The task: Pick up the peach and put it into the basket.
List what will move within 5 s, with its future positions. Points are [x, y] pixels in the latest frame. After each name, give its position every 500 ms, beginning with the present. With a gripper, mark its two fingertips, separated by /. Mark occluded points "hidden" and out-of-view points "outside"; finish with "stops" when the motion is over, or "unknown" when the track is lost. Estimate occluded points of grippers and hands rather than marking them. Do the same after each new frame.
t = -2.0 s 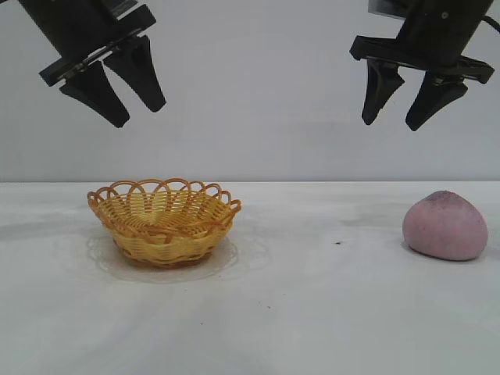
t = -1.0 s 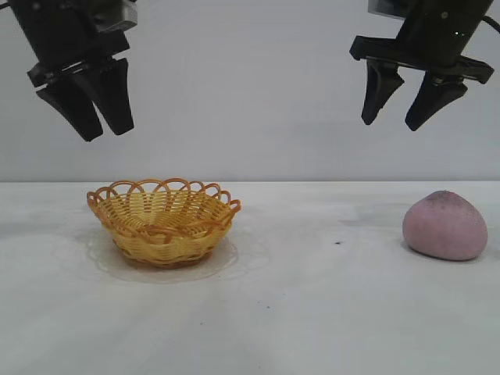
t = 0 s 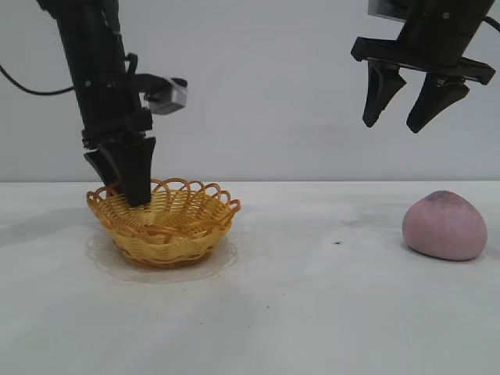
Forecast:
yellow wicker basket: [164, 223] [181, 208] [199, 155] [243, 176] [264, 208] [259, 223] stops
robot's left gripper: [132, 212]/[142, 212] [143, 195]/[143, 195] [127, 143]/[127, 143] [160, 180]/[160, 180] [188, 216]/[188, 216] [175, 233]/[199, 220] [150, 197]/[197, 183] [90, 108]/[116, 114] outside outside outside

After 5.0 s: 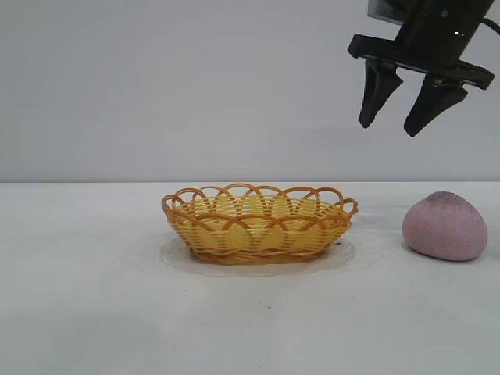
pink peach: [445, 227] [445, 227] [445, 227] [445, 227] [445, 227] [445, 227] [397, 193] [339, 150] [285, 138] [255, 206] [253, 210]
robot's right gripper: [368, 131]/[399, 138] [368, 133]/[400, 140] [368, 135]/[400, 142] [375, 140]/[408, 147] [433, 138]/[461, 144] [432, 184]/[461, 190] [442, 223]/[442, 223] [380, 105]/[380, 105] [267, 128]/[267, 128] [245, 182]/[264, 186] [246, 150]/[271, 154]

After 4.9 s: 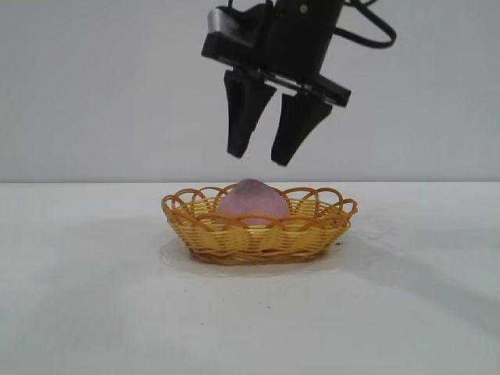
robot's right gripper: [240, 158]/[266, 164] [356, 134]/[380, 136] [473, 135]/outside outside outside outside stops

